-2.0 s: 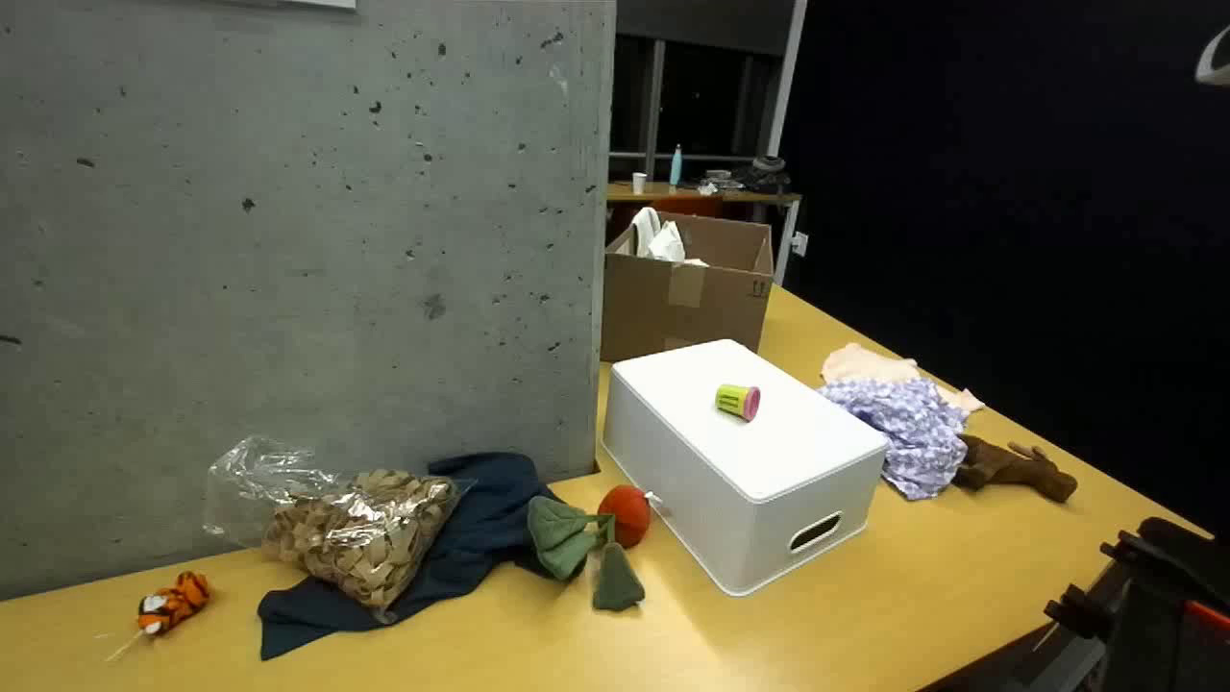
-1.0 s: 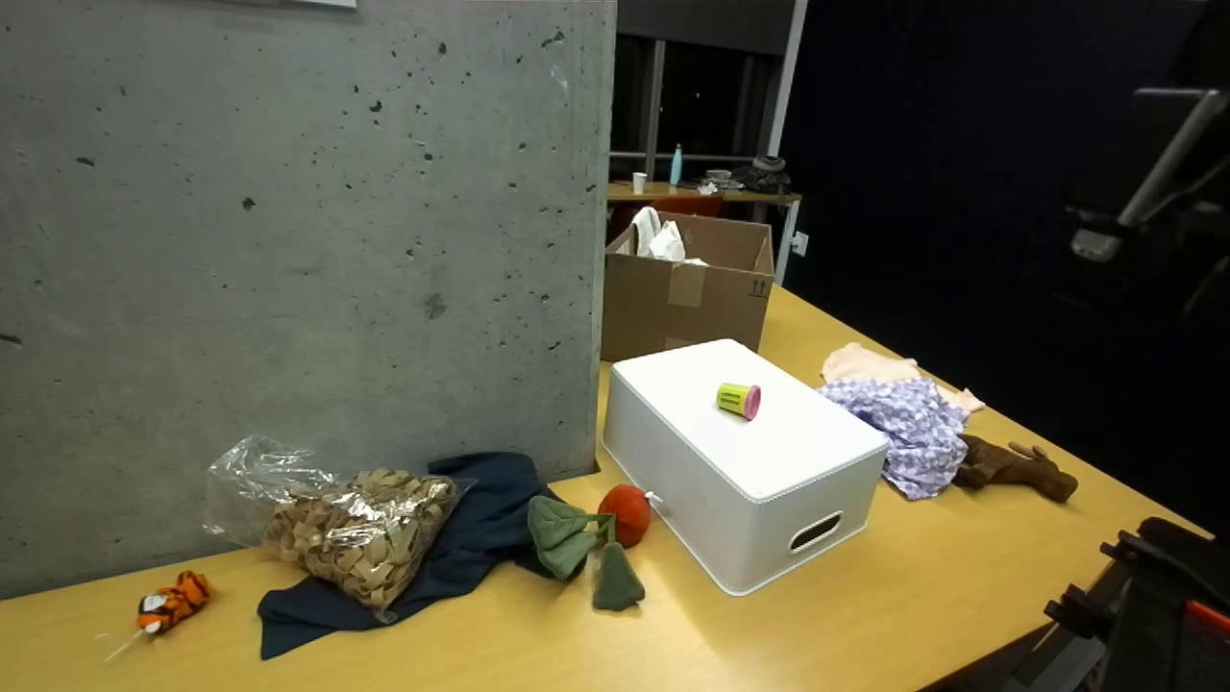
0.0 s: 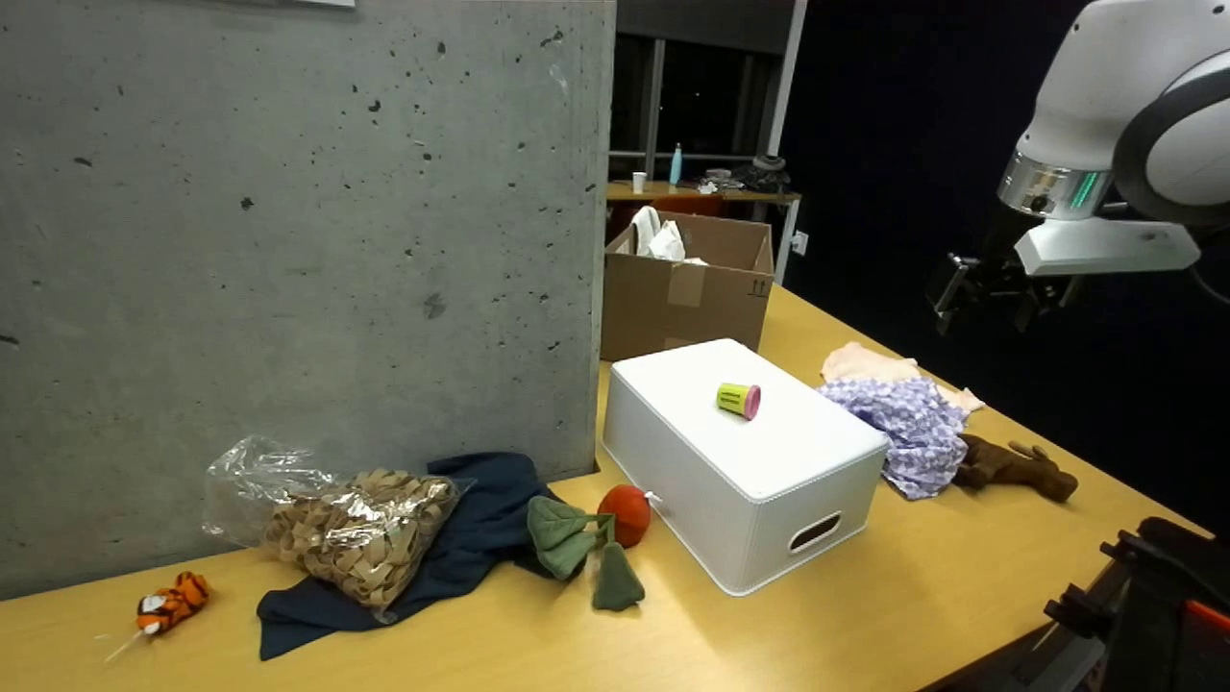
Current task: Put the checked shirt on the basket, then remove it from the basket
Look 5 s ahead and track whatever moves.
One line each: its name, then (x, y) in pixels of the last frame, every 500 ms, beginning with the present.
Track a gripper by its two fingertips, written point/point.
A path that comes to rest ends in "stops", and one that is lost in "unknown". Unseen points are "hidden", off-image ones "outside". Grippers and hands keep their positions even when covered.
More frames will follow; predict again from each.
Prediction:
purple checked shirt: (898, 432) (898, 432) (898, 432) (898, 434) (894, 436) (896, 431) (909, 414) (909, 391) (874, 364) (839, 337) (811, 323)
gripper: (1018, 325)/(946, 329) (1012, 362)/(945, 361) (977, 415)/(918, 409) (946, 449)/(891, 442) (944, 473)/(909, 469) (947, 458)/(942, 458) (976, 405)/(972, 405) (1012, 308)/(1008, 308) (947, 217)/(942, 216) (839, 223)/(834, 223) (800, 229)/(795, 228)

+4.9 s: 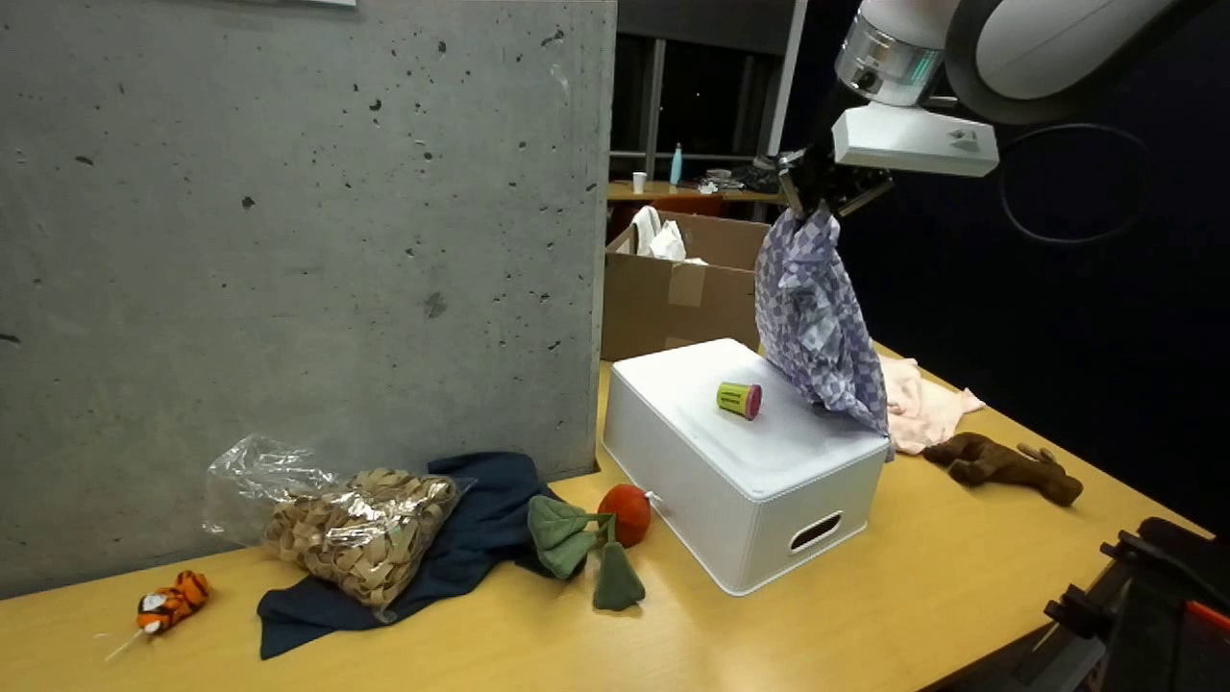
purple checked shirt: (815, 323) (784, 326) (734, 399) (720, 416) stops
gripper: (805, 229)/(800, 229) (746, 229)/(742, 229) (725, 242)/(695, 244) (794, 250)/(731, 261) (827, 307)/(770, 324) (801, 325)/(751, 344) (787, 350)/(743, 371) (762, 375)/(719, 395) (786, 381)/(744, 400) (784, 389)/(746, 406) (775, 394)/(749, 406)

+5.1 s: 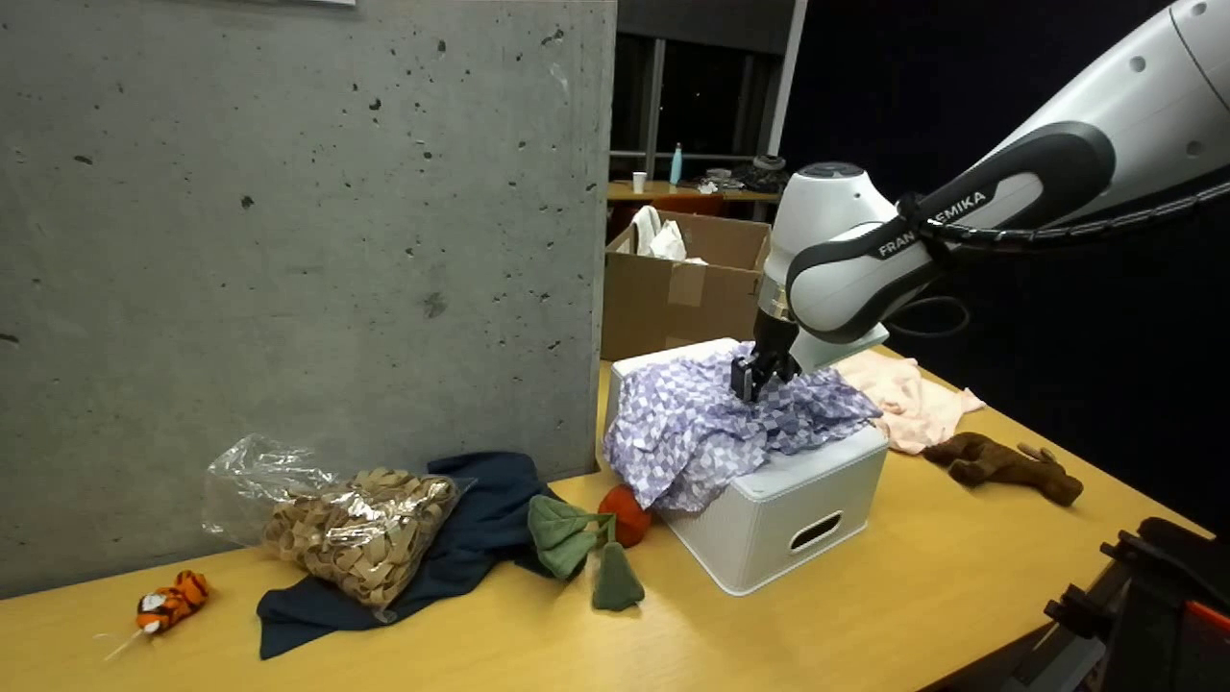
purple checked shirt: (725, 415) (742, 394) (836, 308) (933, 245) (957, 215) (900, 237) (843, 260) (801, 303) (768, 360) (742, 406) (742, 406)
gripper: (775, 394)/(750, 406) (799, 331)/(771, 341) (881, 231)/(851, 238) (1010, 168)/(973, 176) (1050, 65)/(1009, 71) outside (922, 105)/(884, 112) (821, 245)/(787, 256) (769, 322)/(737, 332) (759, 357)/(728, 366) (784, 327)/(735, 340)

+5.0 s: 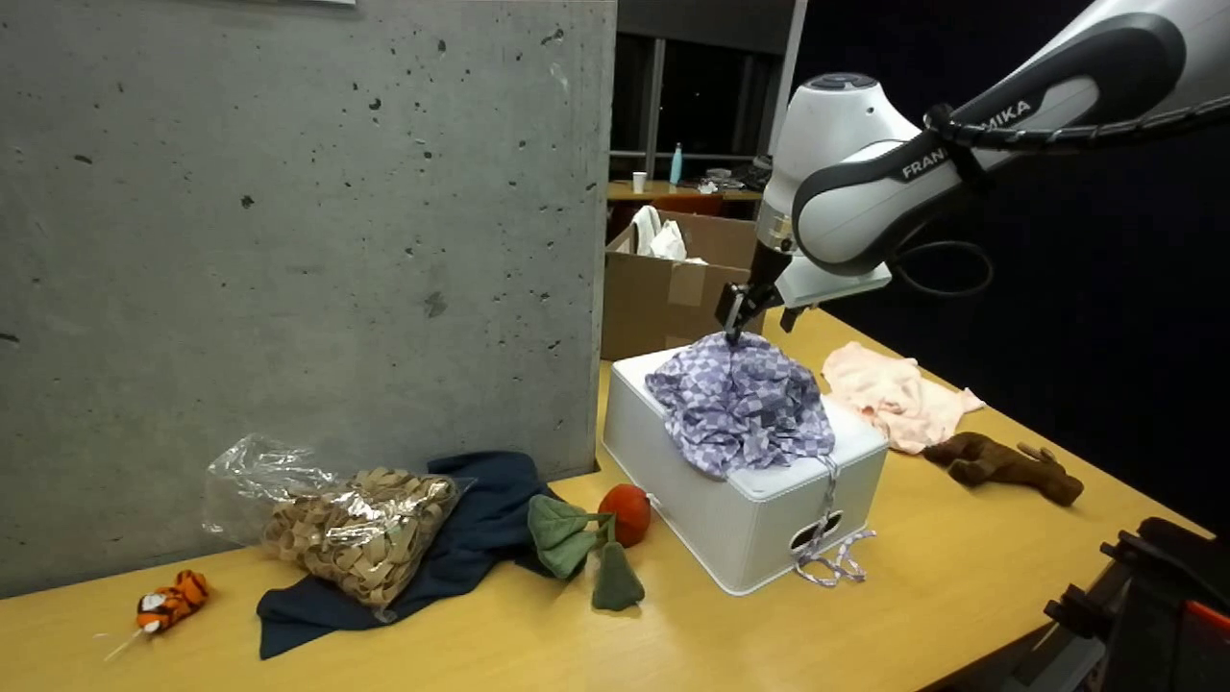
purple checked shirt: (742, 406) (742, 406) (742, 406) (742, 406) (742, 406) (745, 398) (776, 359) (816, 286) (825, 228) (921, 179) (966, 320)
gripper: (784, 327)/(735, 340) (809, 308)/(756, 321) (817, 369)/(763, 384) (808, 369)/(754, 383) (791, 400)/(764, 408) (785, 370)/(784, 371) (819, 256)/(817, 256) (852, 158)/(850, 159) (870, 100)/(868, 100) (991, 34)/(989, 34) (984, 209)/(982, 209)

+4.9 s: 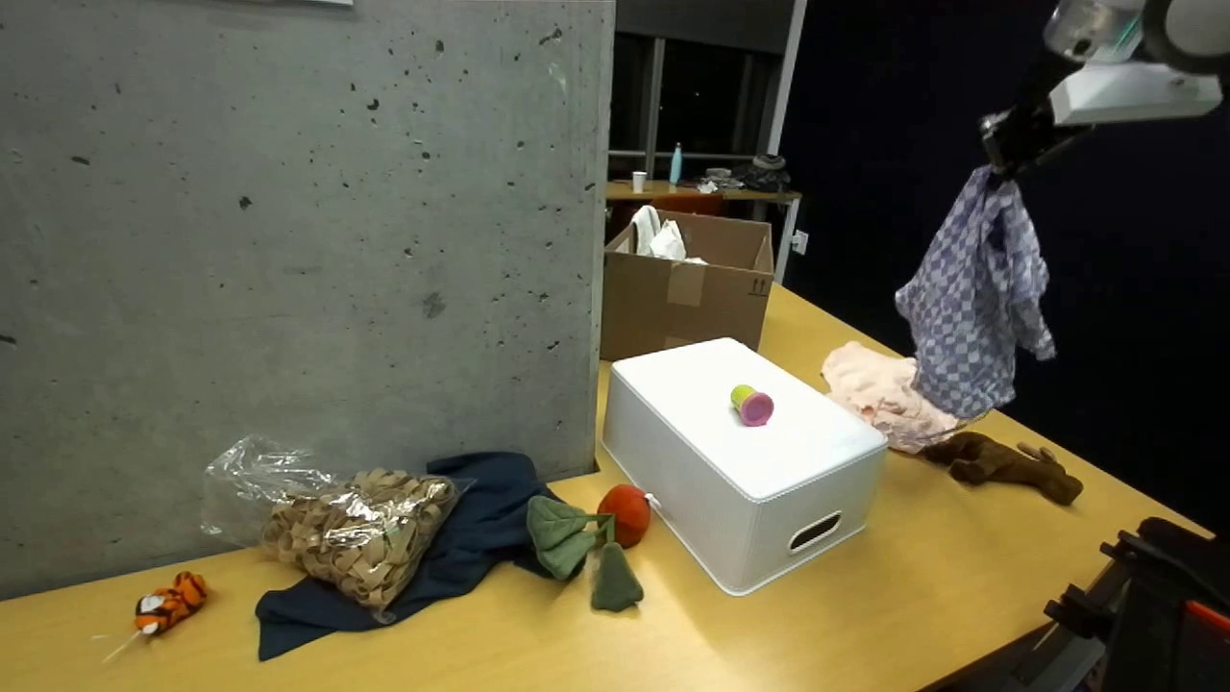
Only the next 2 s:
purple checked shirt: (976, 302) (897, 437) (903, 482) (915, 490) (915, 490)
gripper: (999, 180)/(997, 180) (905, 372)/(903, 373) (918, 451)/(916, 451) (946, 436)/(918, 433) (1040, 367)/(970, 361)

